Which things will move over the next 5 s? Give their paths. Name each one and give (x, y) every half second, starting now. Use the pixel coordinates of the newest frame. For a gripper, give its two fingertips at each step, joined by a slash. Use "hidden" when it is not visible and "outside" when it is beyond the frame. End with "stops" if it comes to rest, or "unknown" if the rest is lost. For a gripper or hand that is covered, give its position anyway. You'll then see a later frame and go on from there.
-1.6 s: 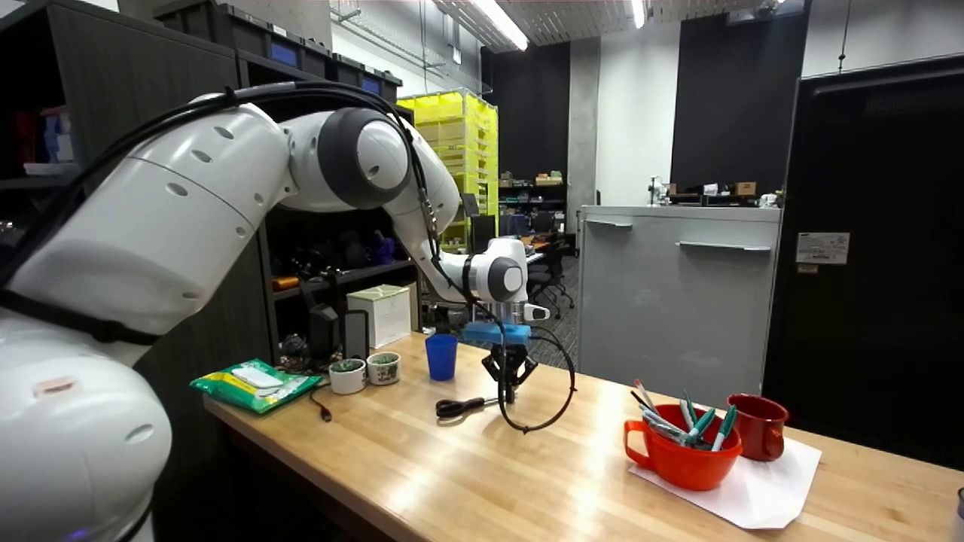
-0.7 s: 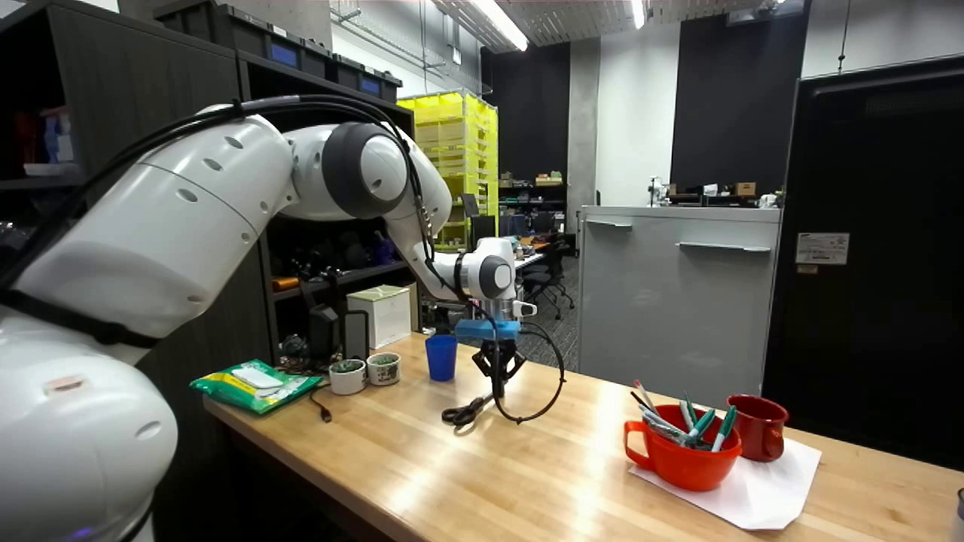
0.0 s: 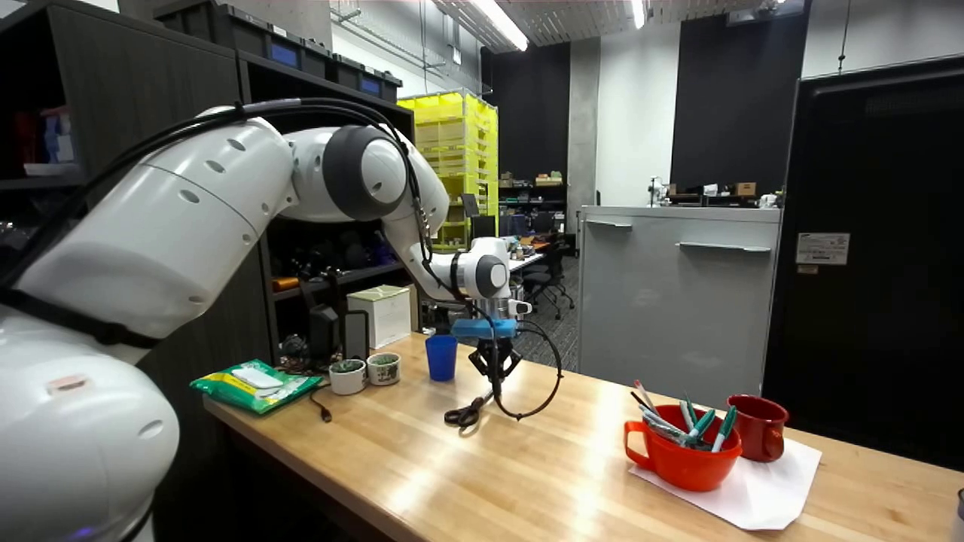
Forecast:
gripper: (498, 392)/(498, 392) (495, 391)/(494, 391) (493, 390)/(493, 390) (490, 389)/(490, 389) (487, 388)/(487, 388) (481, 387)/(481, 387) (480, 386)/(479, 386) stops

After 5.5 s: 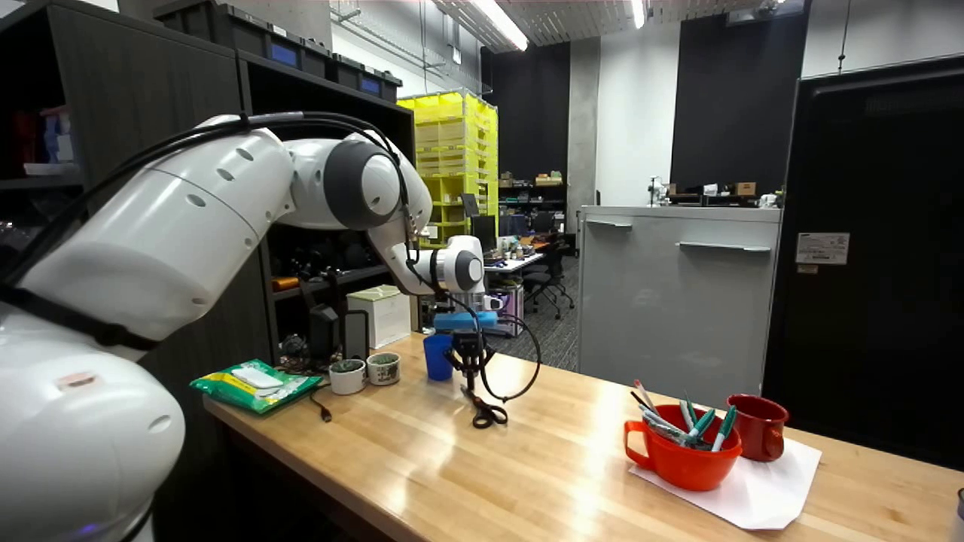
gripper: (472, 386)/(472, 386) (470, 387)/(470, 387) (469, 387)/(468, 387) (465, 388)/(465, 388) (462, 390)/(462, 390) (460, 391)/(460, 391) (461, 388)/(461, 388) (473, 360)/(473, 360) (477, 339)/(477, 339) (489, 355)/(489, 355) (479, 374)/(469, 371)

